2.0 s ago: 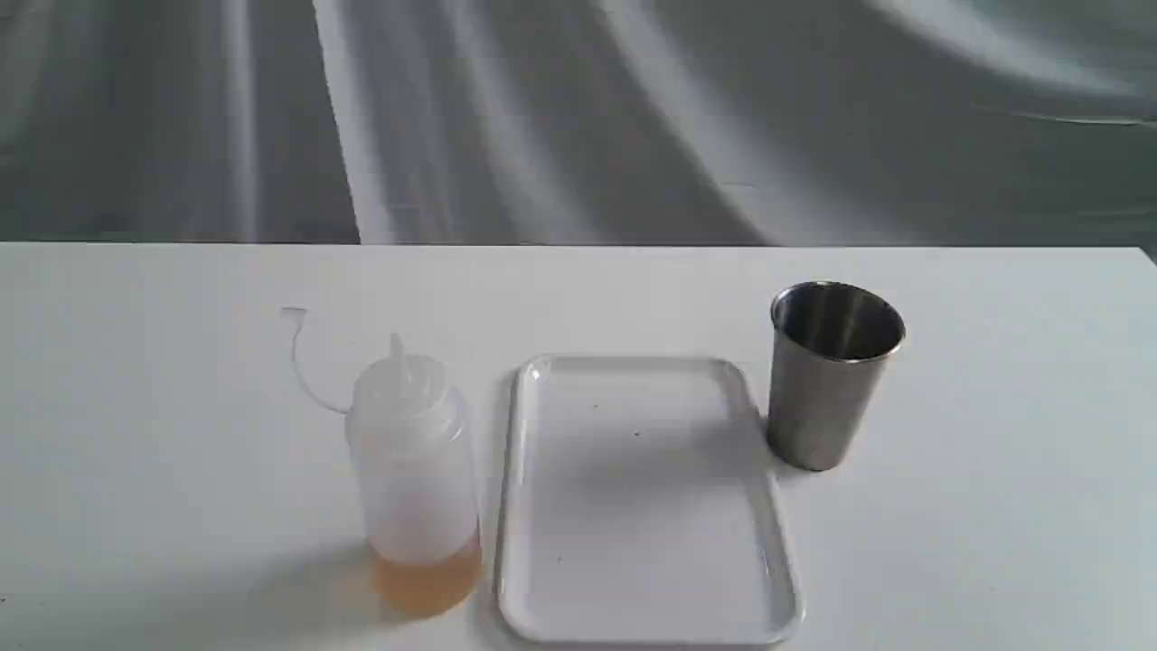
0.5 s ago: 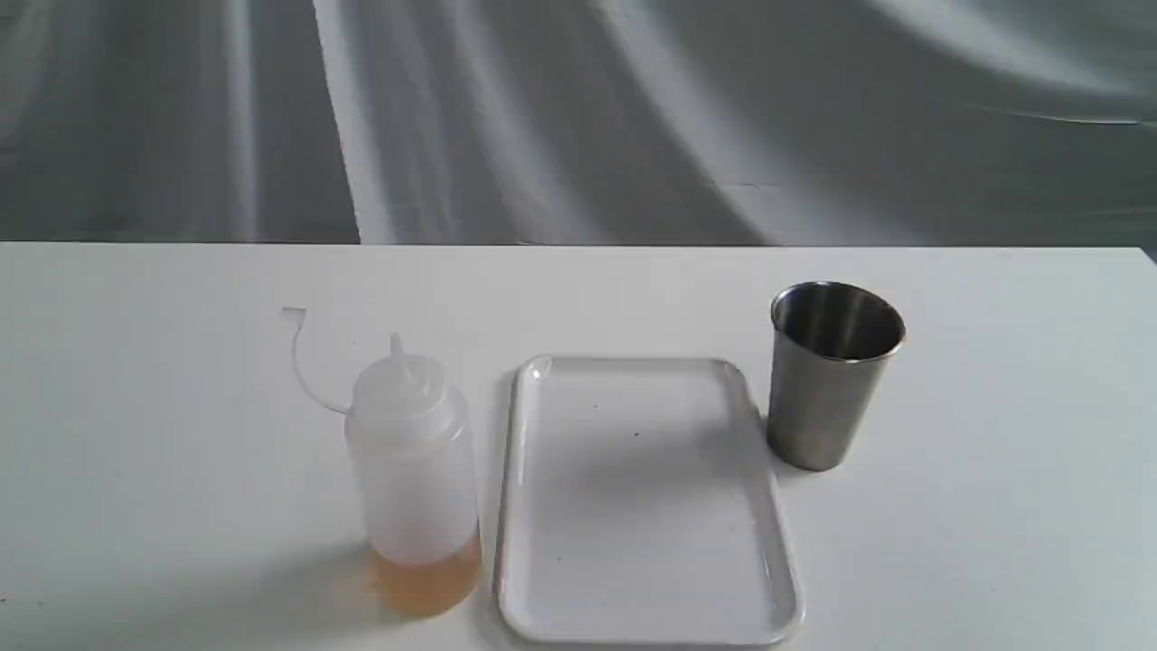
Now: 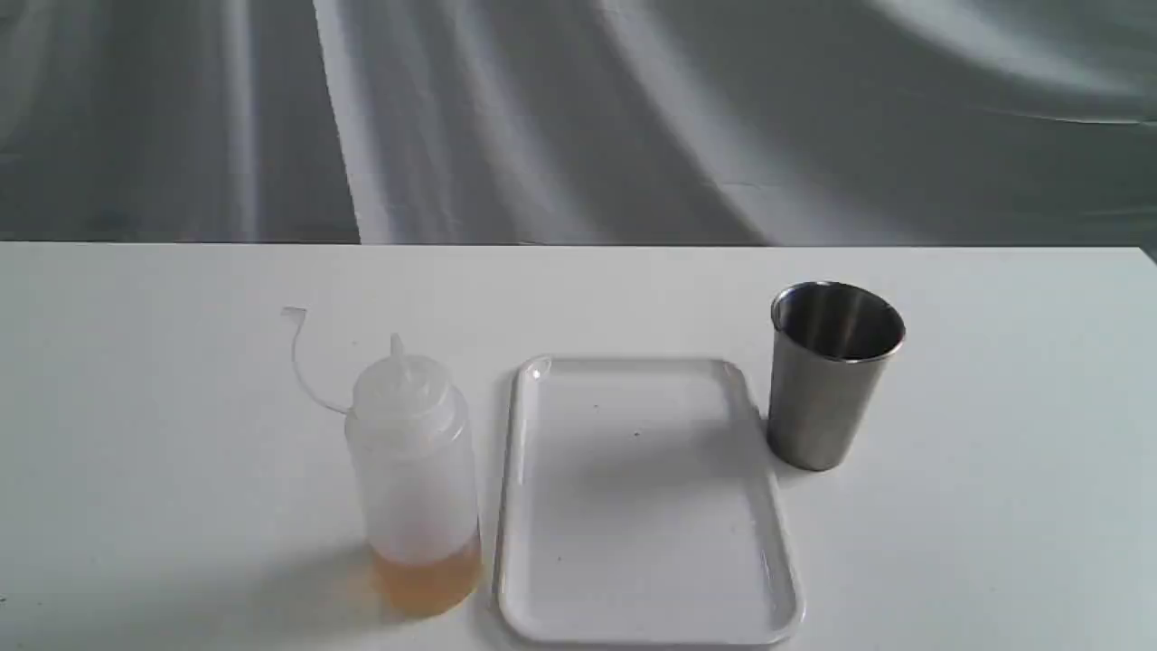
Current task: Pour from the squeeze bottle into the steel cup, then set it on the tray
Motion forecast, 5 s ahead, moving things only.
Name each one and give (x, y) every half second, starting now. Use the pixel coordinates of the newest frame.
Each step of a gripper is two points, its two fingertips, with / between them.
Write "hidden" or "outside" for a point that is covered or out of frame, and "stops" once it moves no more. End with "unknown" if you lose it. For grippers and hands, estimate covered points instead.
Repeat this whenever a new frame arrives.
robot's right gripper: outside outside outside (1013, 214)/(1014, 214) (637, 376)/(637, 376) (521, 466)/(521, 466) (491, 498)/(501, 490) (439, 538)/(546, 452) (433, 554)/(541, 466) (394, 511)/(502, 429) (363, 480)/(465, 404)

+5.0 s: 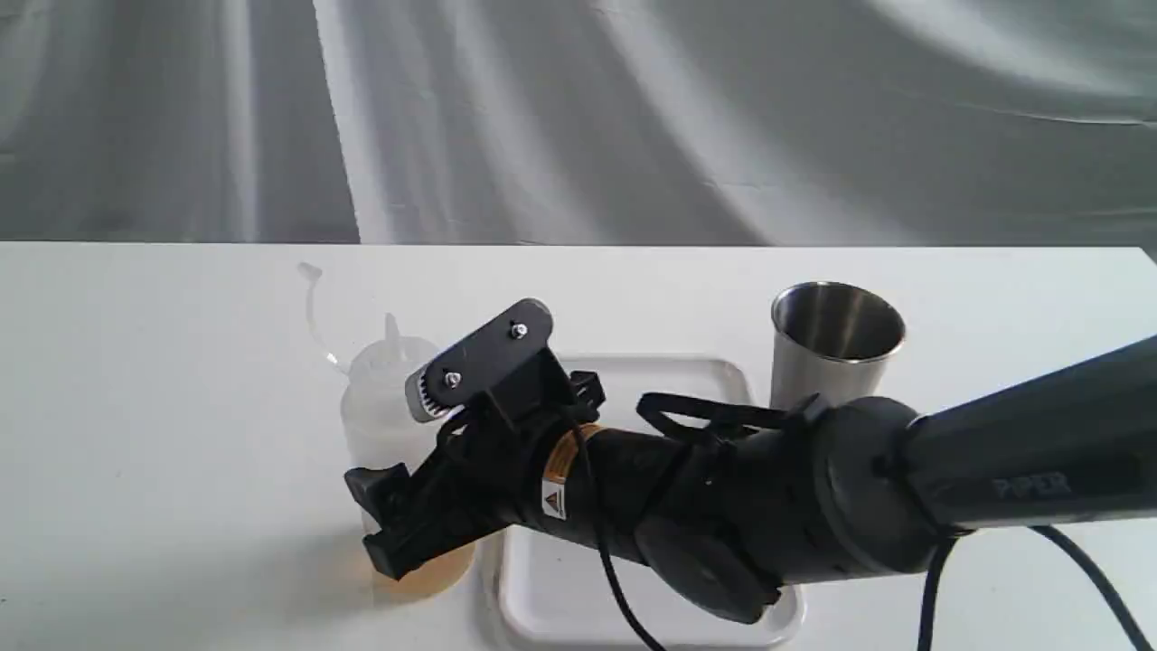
translucent squeeze bottle: (409, 463) (406, 460) (404, 459) (401, 458) (508, 286) (792, 154) (1117, 184) (1155, 299) (1155, 250) (1155, 174) (1146, 161)
robot's right gripper: (363, 480)/(465, 404) (363, 495)/(463, 420) (371, 485)/(453, 425) (355, 486)/(440, 423) (449, 322)/(543, 264) (749, 171)/(859, 121) (1057, 186)/outside (1145, 316)/outside (1125, 284)/outside (1102, 196)/outside (1096, 185)/outside

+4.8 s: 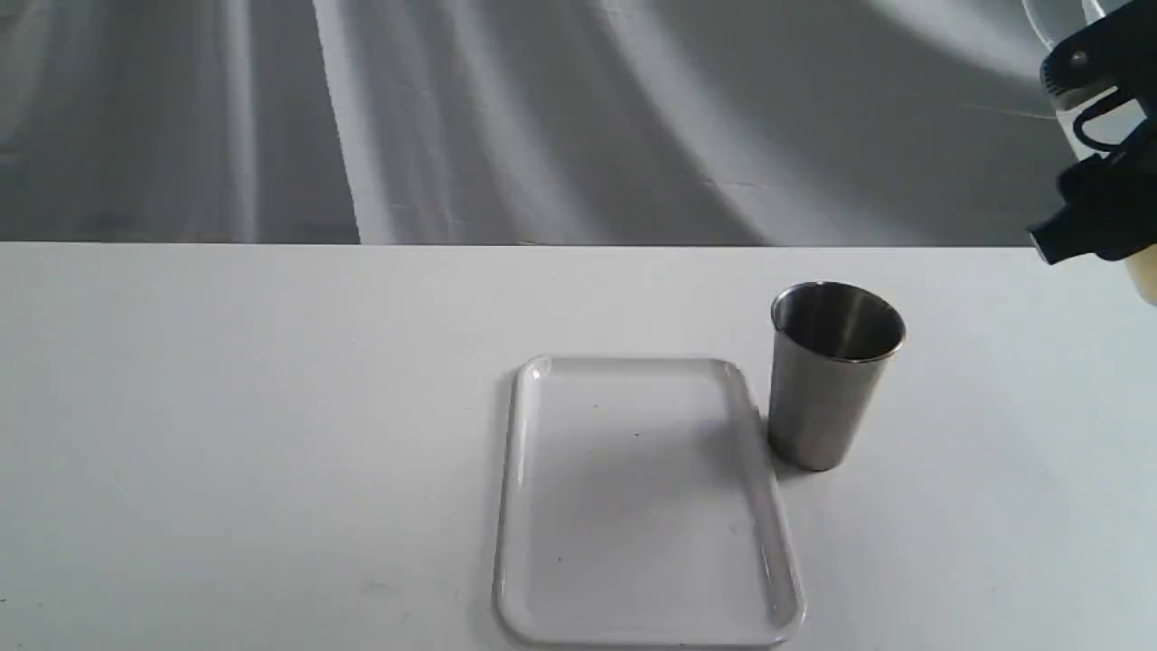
translucent squeeze bottle: (1155, 163) (1130, 159) (1095, 201) (1071, 233) (1090, 231) (1073, 247) (1067, 266) (1064, 294) (1058, 280) (1056, 260) (1068, 228)
robot's right gripper: (1097, 187)/outside (1056, 183)/outside (1005, 261)/(1087, 180) (995, 253)/(1077, 170) (1026, 261)/(1109, 177) (1015, 281)/(1094, 196) (1016, 312)/(1090, 225) (1019, 349)/(1082, 263) (1019, 316)/(1087, 231) (1019, 311)/(1084, 223) (1049, 283)/(1097, 185)

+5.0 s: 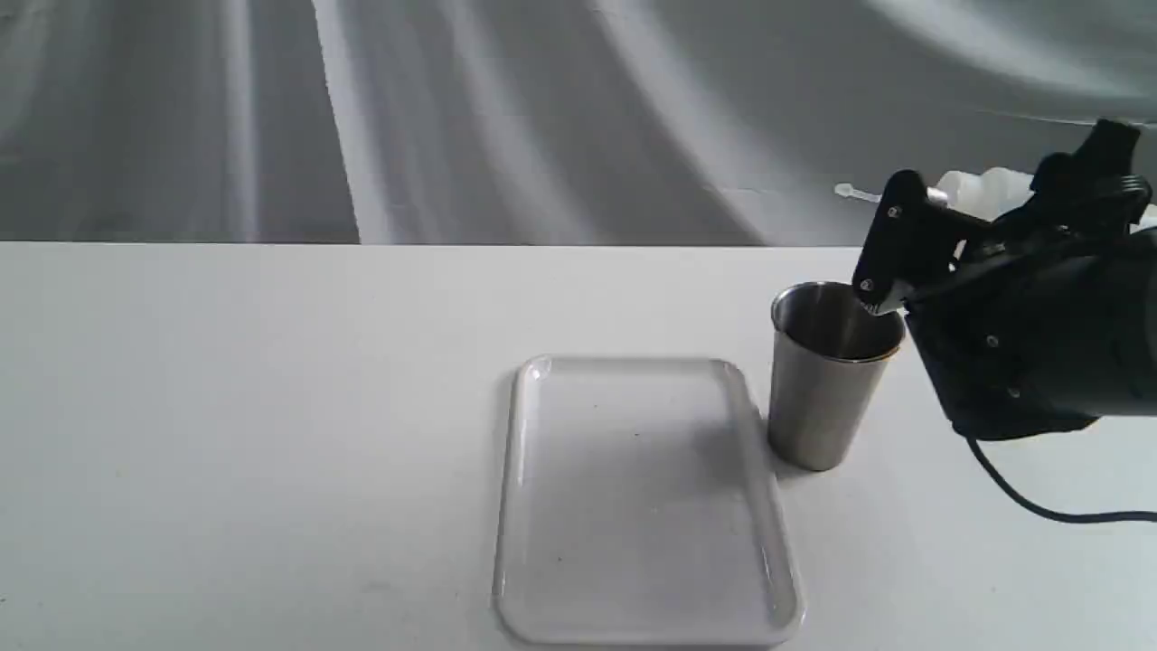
translucent squeeze bottle: (1068, 228) (1067, 217) (1058, 217) (1058, 215) (1061, 192) (1057, 185) (1052, 179) (1048, 174) (1048, 174) (1048, 174) (1065, 179)
robot's right gripper: (1049, 283)/(1097, 185) (1058, 265)/(1076, 160) (1062, 264)/(1058, 159) (1065, 264)/(1055, 160) (1064, 235)/(1055, 129) (1068, 218)/(1034, 116) (1074, 216)/(1029, 118) (1076, 215)/(1026, 120) (1080, 213)/(1024, 121) (1080, 213)/(1024, 121) (1061, 218)/(1044, 113)

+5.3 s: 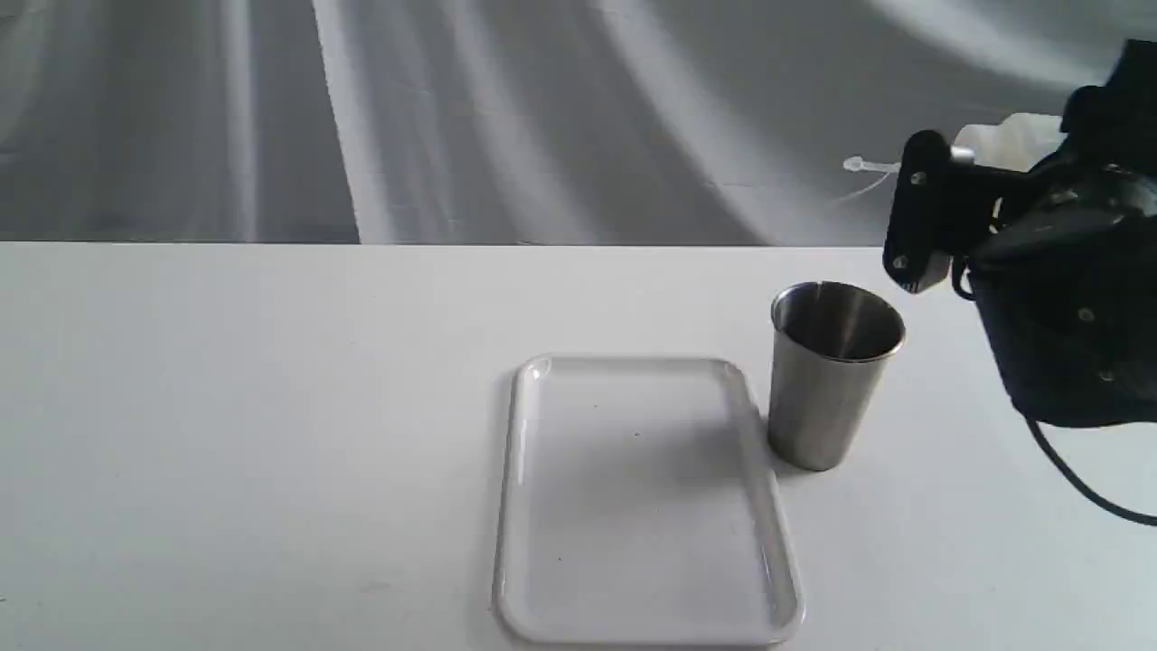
translucent squeeze bottle: (1092, 188) (1136, 162) (1085, 209) (1009, 227) (843, 163) (674, 147) (642, 254) (623, 293) (626, 325) (634, 357) (639, 373)
robot's right gripper: (1095, 228)/(1129, 116) (1103, 165)/outside (1088, 189)/outside (945, 264)/(1066, 226) (758, 164)/(862, 132) (623, 162)/(712, 125) (601, 280)/(680, 248) (582, 312)/(659, 281) (588, 365)/(665, 333) (592, 381)/(669, 348) (595, 386)/(671, 351)

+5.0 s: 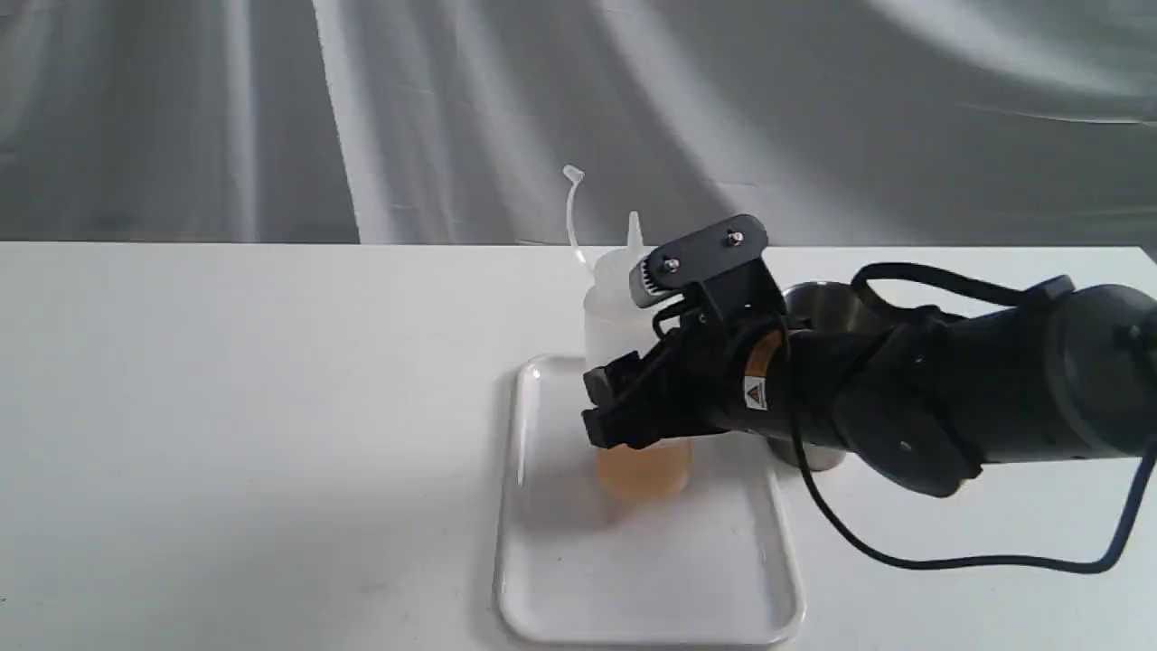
translucent squeeze bottle: (638, 373) (645, 383) (649, 389) (655, 395) (665, 401) stops
robot's right gripper: (595, 385)/(671, 351) (603, 397)/(679, 362) (605, 400)/(680, 364) (602, 403)/(684, 363) (591, 304)/(704, 257) (798, 76)/(968, 19) outside outside outside outside outside

